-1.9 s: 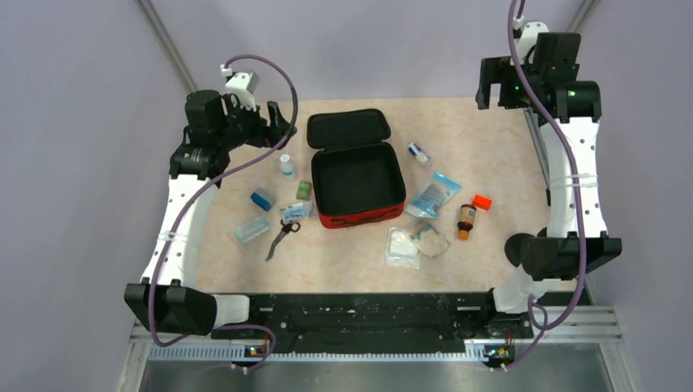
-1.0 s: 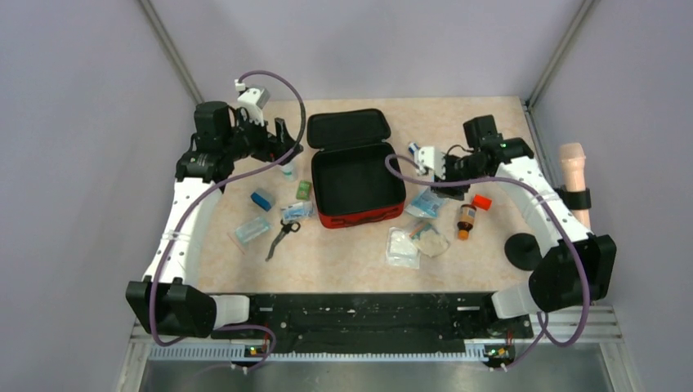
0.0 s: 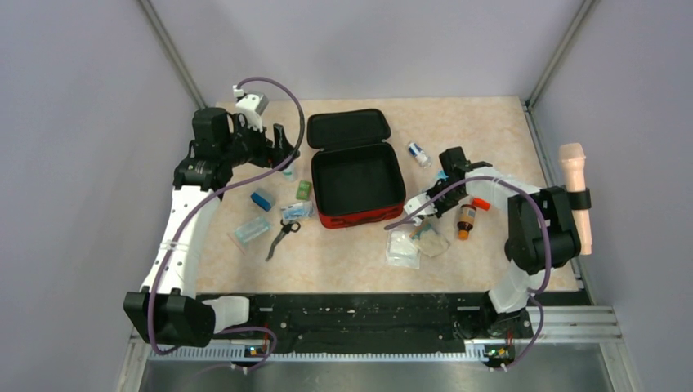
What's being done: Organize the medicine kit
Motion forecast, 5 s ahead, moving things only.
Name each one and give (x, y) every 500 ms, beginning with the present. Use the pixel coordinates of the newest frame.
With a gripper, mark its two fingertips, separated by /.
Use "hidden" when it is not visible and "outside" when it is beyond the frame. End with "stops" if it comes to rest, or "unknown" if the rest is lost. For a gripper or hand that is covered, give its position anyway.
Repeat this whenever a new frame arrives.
large blue packet: (433, 196) (412, 168) (388, 150) (370, 159) (376, 172) (378, 174) (380, 176) (375, 181) (375, 182) (382, 182) (382, 182)
robot's left gripper: (273, 144)/(298, 152) (276, 143)/(300, 149) (274, 138)/(299, 137) (259, 136)/(287, 137) (255, 137)/(284, 138) (255, 136)/(284, 136) (257, 139)/(286, 139) (259, 140)/(287, 140) stops
robot's right gripper: (434, 205)/(433, 204) (426, 162)/(426, 161) (380, 144)/(380, 144) (366, 152)/(366, 152) (376, 161)/(377, 161) (381, 167)/(381, 168) (377, 165)/(386, 166) (359, 169)/(372, 169) (356, 171)/(357, 171) (366, 182)/(366, 182) (356, 180)/(360, 180)

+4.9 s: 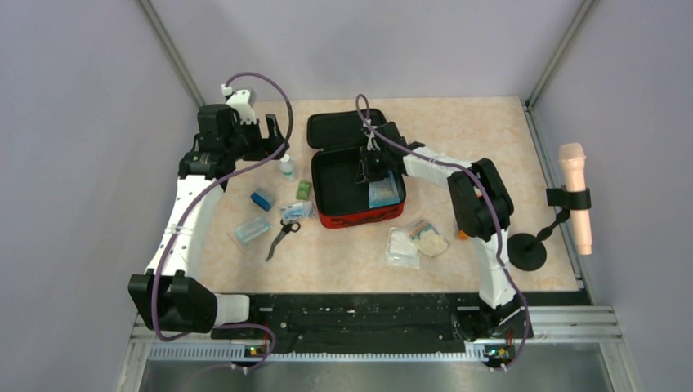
bag of beige gloves: (429, 239) (429, 239) (429, 239) (429, 239) hidden (400, 179) (386, 181) stops
brown bottle with orange cap: (467, 221) (467, 221) hidden hidden (475, 224) (482, 225) (489, 226) hidden hidden hidden hidden
robot's right gripper: (357, 181)/(360, 181) (377, 168)/(388, 163) (425, 247)/(429, 231) (429, 261)/(428, 246) (432, 231)/(432, 231) (404, 187)/(404, 187) (376, 167)/(376, 166) (376, 175)/(378, 173) (367, 163)/(372, 159) (366, 173)/(372, 168) (370, 171)/(375, 167)

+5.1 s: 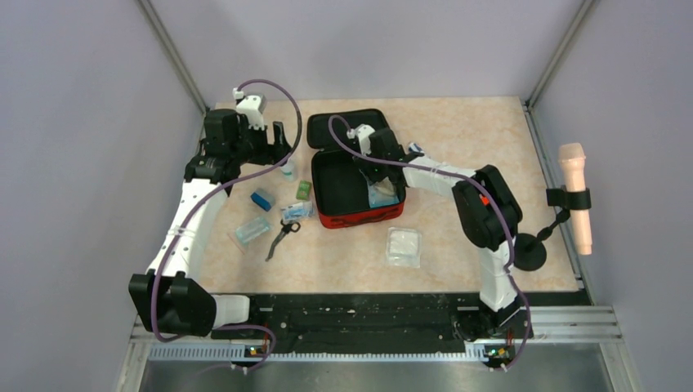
white gauze packet: (404, 247) (404, 247) (404, 247) (404, 247) (404, 247) (404, 247) (404, 247) (404, 242) (402, 208) (387, 184) (375, 176)
robot's right gripper: (365, 175)/(373, 169) (368, 167)/(370, 166) (368, 175)/(370, 174) (357, 172)/(368, 162) (357, 176)/(368, 163) (396, 210)/(398, 195) (413, 256)/(408, 241) (410, 254)/(408, 250) (424, 223)/(424, 223) (395, 179)/(395, 179) (378, 169)/(378, 168)

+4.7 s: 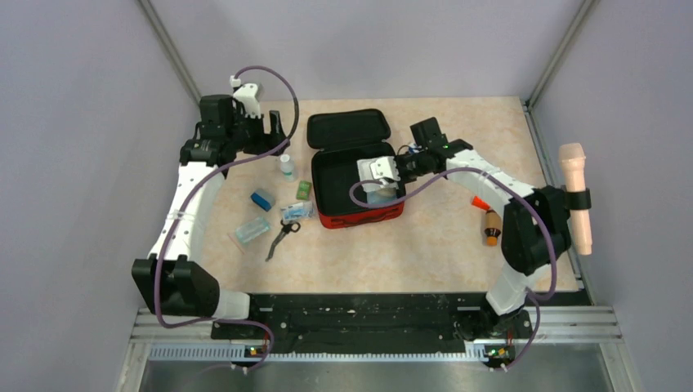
white roll with blue label: (419, 154) hidden hidden hidden (419, 154) (412, 144) (392, 133) (355, 141) (348, 157) (350, 166) (352, 170)
robot's left gripper: (262, 139)/(288, 142) (259, 142)/(286, 146) (258, 143)/(285, 147) (257, 146)/(284, 152) (257, 147)/(283, 153) (257, 147)/(283, 153) (262, 148)/(288, 151) (269, 151)/(293, 151) (267, 155)/(291, 155) stops
robot's right gripper: (384, 177)/(384, 176) (380, 172)/(380, 172) (385, 174)/(384, 169) (396, 134)/(406, 124) (409, 160)/(420, 153) (419, 152)/(420, 152) (399, 119)/(399, 119) (355, 144)/(356, 144) (351, 156)/(352, 156) (353, 170)/(354, 170) (358, 173)/(358, 173)

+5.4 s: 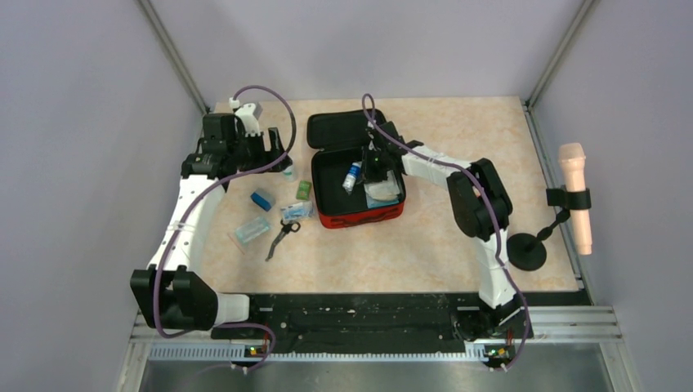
robot's left gripper: (266, 162)/(290, 161) (266, 162)/(290, 161) (265, 161)/(289, 160) (261, 163)/(286, 162) (261, 163)/(286, 162) (258, 163)/(283, 161) (257, 164)/(282, 162) (257, 164)/(282, 161) (255, 167)/(280, 164) (243, 183)/(270, 180) (251, 222)/(267, 231)
robot's right gripper: (357, 183)/(358, 183) (347, 168)/(351, 168) (326, 167)/(333, 165) (321, 178)/(324, 169) (332, 182)/(333, 172) (335, 177)/(336, 174) (353, 173)/(353, 173) (363, 167)/(363, 167) (357, 164)/(362, 165) (347, 153)/(356, 153) (379, 151)/(389, 147)

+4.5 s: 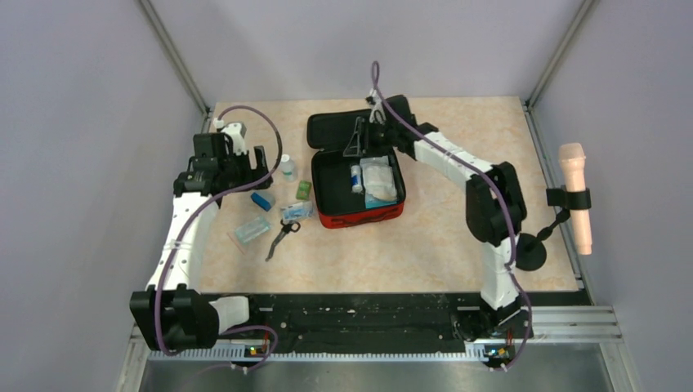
clear bag of pale blue strips: (250, 231) (250, 231) (250, 231) (276, 209) (321, 172) (354, 176) (337, 179) stops
robot's left gripper: (243, 182)/(271, 179) (251, 221)/(267, 230) (254, 232)/(263, 241) (257, 227)/(257, 227) (322, 170)/(322, 170) (355, 175)/(355, 175) (339, 177)/(339, 177) (339, 177)/(349, 176) (335, 167)/(347, 168) (329, 184)/(329, 184) (344, 184)/(344, 184)
robot's right gripper: (346, 154)/(355, 154) (379, 150)/(388, 146) (382, 154)/(393, 149) (382, 153)/(393, 148) (395, 154)/(406, 149) (400, 154)/(412, 150) (403, 160)/(415, 156) stops

